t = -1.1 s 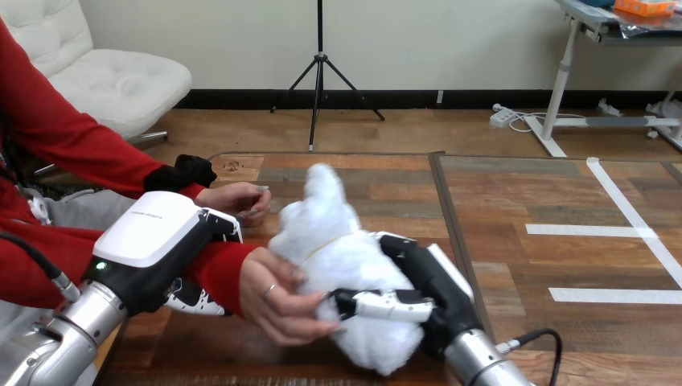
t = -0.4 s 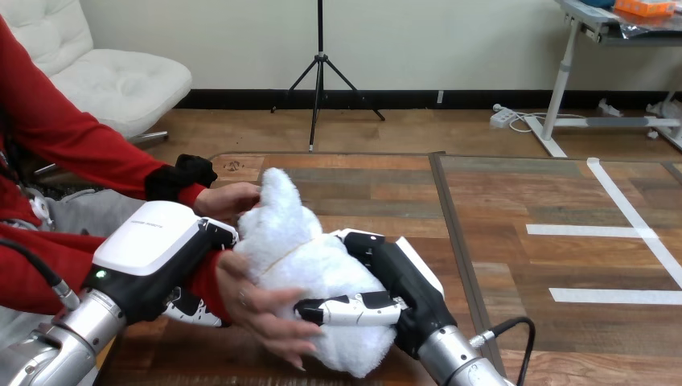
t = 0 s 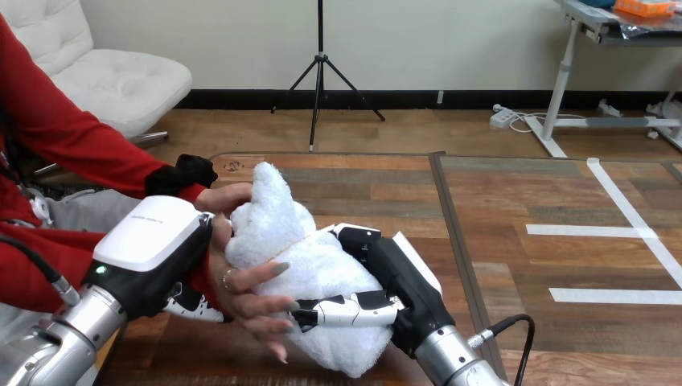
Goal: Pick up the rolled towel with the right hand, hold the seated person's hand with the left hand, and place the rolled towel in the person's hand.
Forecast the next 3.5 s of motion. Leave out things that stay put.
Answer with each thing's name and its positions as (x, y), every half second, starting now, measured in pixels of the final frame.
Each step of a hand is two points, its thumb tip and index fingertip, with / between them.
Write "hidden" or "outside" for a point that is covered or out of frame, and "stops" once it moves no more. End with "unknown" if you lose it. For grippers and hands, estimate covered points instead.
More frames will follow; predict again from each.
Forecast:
white rolled towel: (306, 277) (308, 279) (311, 281) (311, 281) (313, 280) (316, 280) (320, 275) (325, 262)
left robot hand: (229, 318)/(226, 239) (232, 318)/(239, 232) (235, 316)/(247, 231) (236, 315)/(250, 231) (237, 313)/(251, 229) (240, 312)/(254, 227) (246, 308)/(260, 218) (259, 303)/(267, 203)
right robot hand: (290, 311)/(302, 242) (288, 315)/(305, 244) (292, 315)/(308, 246) (294, 314)/(309, 246) (295, 313)/(311, 247) (299, 311)/(314, 247) (308, 298)/(318, 240) (331, 265)/(320, 221)
human hand on the left: (227, 219)/(289, 265) (248, 209)/(294, 259) (253, 229)/(297, 258) (255, 235)/(295, 257) (256, 235)/(294, 255) (260, 233)/(301, 248) (263, 224)/(306, 237) (266, 209)/(309, 218)

